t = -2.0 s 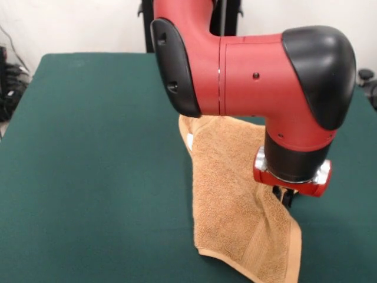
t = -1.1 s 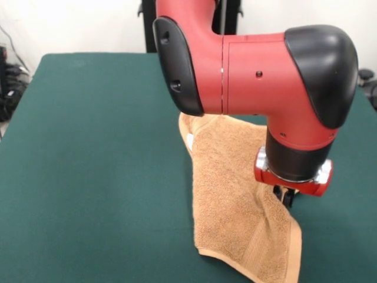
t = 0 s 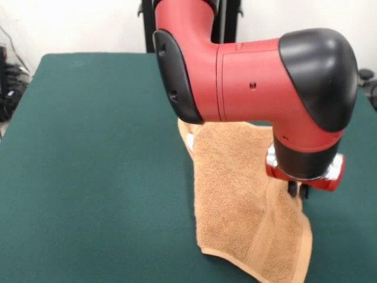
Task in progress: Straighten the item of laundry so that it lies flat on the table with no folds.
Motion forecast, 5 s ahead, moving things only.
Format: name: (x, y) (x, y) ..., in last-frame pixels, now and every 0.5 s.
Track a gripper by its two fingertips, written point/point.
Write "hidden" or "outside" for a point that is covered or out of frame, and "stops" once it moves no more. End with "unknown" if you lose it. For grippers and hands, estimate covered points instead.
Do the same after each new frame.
orange towel: (246, 187) (257, 176) (257, 164) (256, 164) (254, 173) (247, 186) (245, 189) (239, 187) (230, 184) (220, 181) (214, 183)
gripper: (292, 204)/(292, 204) (314, 179)/(314, 179) (308, 158)/(308, 158) (300, 158)/(300, 158) (301, 175)/(301, 175) (303, 201)/(303, 201) (303, 206)/(303, 206) (288, 204)/(288, 204) (261, 191)/(261, 191) (251, 184)/(249, 184) (264, 200)/(240, 192)

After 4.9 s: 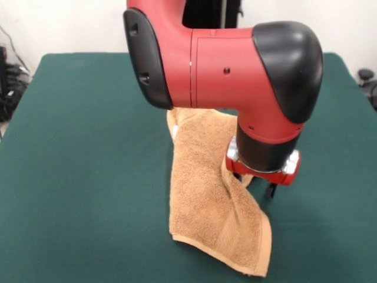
gripper: (263, 196)/(239, 188) (259, 206)/(240, 200) (247, 207)/(247, 207) (247, 209)/(247, 209) stops

